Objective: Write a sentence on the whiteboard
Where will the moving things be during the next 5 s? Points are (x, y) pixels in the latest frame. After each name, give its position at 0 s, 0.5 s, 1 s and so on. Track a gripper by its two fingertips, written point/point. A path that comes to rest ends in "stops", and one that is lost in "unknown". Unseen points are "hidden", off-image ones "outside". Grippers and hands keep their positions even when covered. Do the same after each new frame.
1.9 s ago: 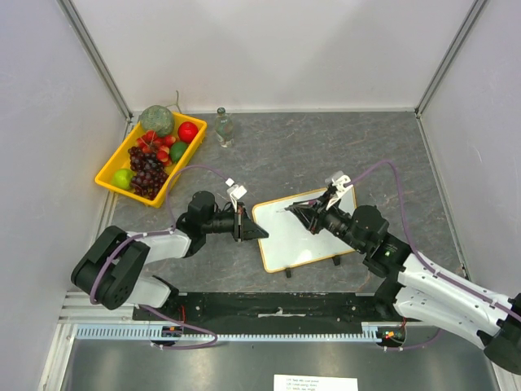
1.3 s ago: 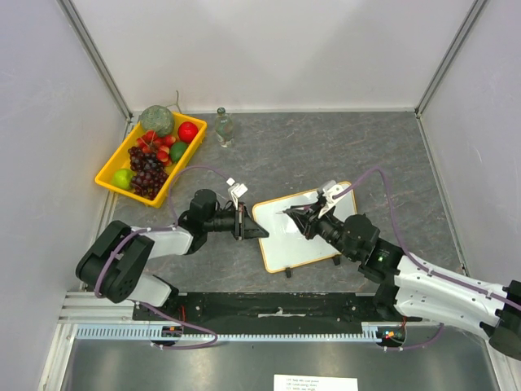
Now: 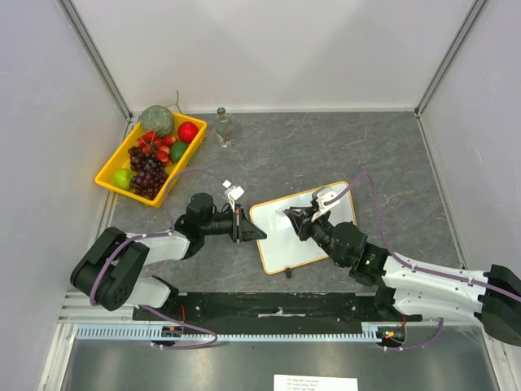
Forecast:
marker pen: (296, 212) (299, 215) (300, 221) (300, 216) (300, 210) (300, 207) (300, 211) (299, 215) (303, 217) (310, 214) (309, 213)
robot's right gripper: (288, 208)/(290, 207) (290, 212)/(292, 210) (291, 217)/(293, 216) (292, 209)/(294, 207) (292, 202)/(294, 201) (292, 202)/(294, 201) (291, 207)/(293, 206) (289, 211)/(291, 210) (295, 213)/(297, 212) (303, 213)/(305, 212) (300, 209)/(302, 208)

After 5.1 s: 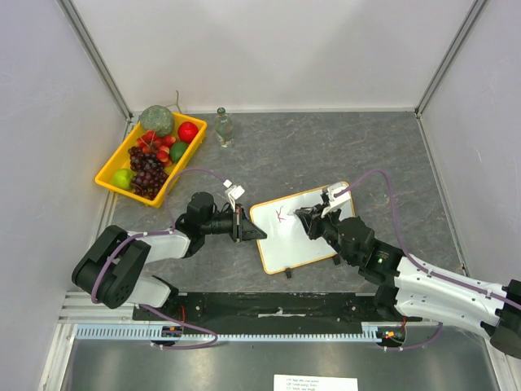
marker pen: (308, 213) (309, 211) (310, 209) (307, 210) (306, 211) (309, 211) (312, 212) (315, 213) (317, 208) (317, 208) (319, 205)
robot's right gripper: (298, 209)/(301, 208) (296, 209)/(298, 208) (303, 205)/(305, 204) (301, 205)/(303, 204) (297, 208)/(299, 207) (298, 210)/(301, 209) (302, 212)/(304, 211) (307, 210)/(309, 209) (307, 206)/(310, 205) (308, 205)/(311, 204) (312, 201)/(314, 201)

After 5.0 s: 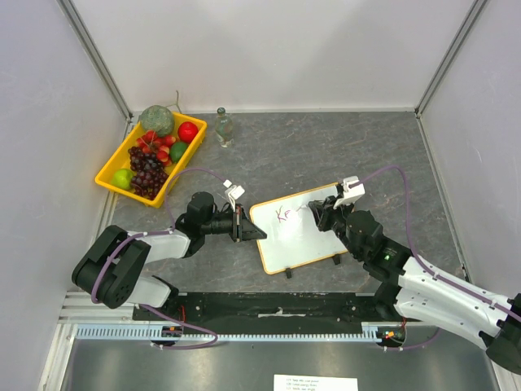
marker pen: (319, 204) (317, 205) (314, 207) (317, 211) (320, 210) (326, 205) (333, 197) (331, 197) (325, 201) stops
robot's right gripper: (312, 201)/(314, 201) (309, 202)/(311, 202) (305, 205)/(308, 204) (308, 209)/(310, 208) (312, 208)/(314, 208) (314, 203)/(316, 202) (323, 194)/(325, 193) (325, 193)/(326, 192) (317, 196)/(319, 196) (317, 201)/(319, 200) (314, 200)/(317, 199)

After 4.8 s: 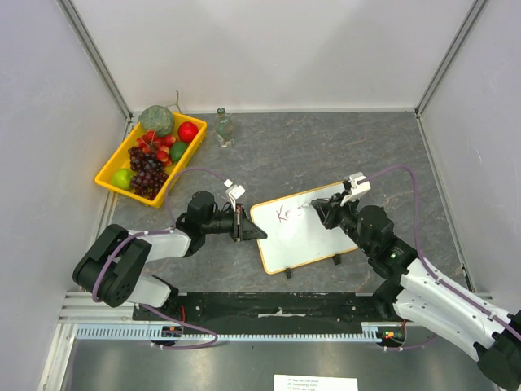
marker pen: (322, 202) (322, 203) (321, 202) (321, 201) (321, 200) (323, 201) (324, 202) (324, 203) (324, 205) (325, 206) (336, 201)
robot's right gripper: (315, 200)/(317, 199) (315, 202)/(317, 201) (317, 209)/(319, 208) (317, 213)/(319, 213) (312, 198)/(314, 197) (315, 198)/(317, 197) (316, 200)/(318, 200) (319, 200)/(321, 199) (321, 205)/(323, 204) (315, 205)/(317, 204) (326, 199)/(328, 199)

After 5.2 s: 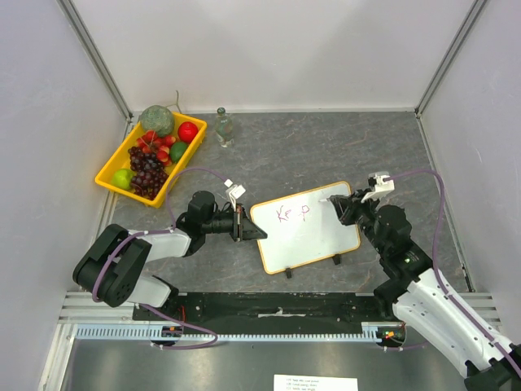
marker pen: (341, 199) (340, 200) (339, 203) (338, 206) (338, 206) (339, 205) (340, 204) (339, 208) (337, 209) (337, 199) (342, 197)
robot's right gripper: (333, 196)/(335, 196) (332, 199)/(334, 198) (330, 198)/(332, 198) (328, 203)/(330, 202) (332, 204)/(335, 204) (331, 198)/(333, 198) (332, 202)/(334, 202) (332, 206)/(335, 206) (327, 208)/(329, 208) (329, 196)/(331, 196) (336, 193)/(339, 193)

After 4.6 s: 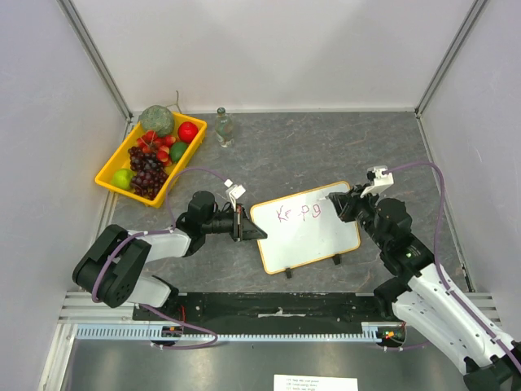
marker pen: (340, 195) (343, 197) (342, 199) (341, 202) (343, 203) (345, 202) (344, 199) (344, 197) (347, 196) (349, 199) (350, 203)
robot's right gripper: (332, 193)/(334, 193) (336, 194)/(339, 194) (335, 198)/(338, 198) (333, 201)/(335, 201) (335, 202)/(338, 202) (338, 199)/(340, 199) (337, 197)/(339, 197) (336, 195)/(338, 195) (340, 193)/(343, 193) (342, 197)/(344, 197) (344, 202)/(346, 202)

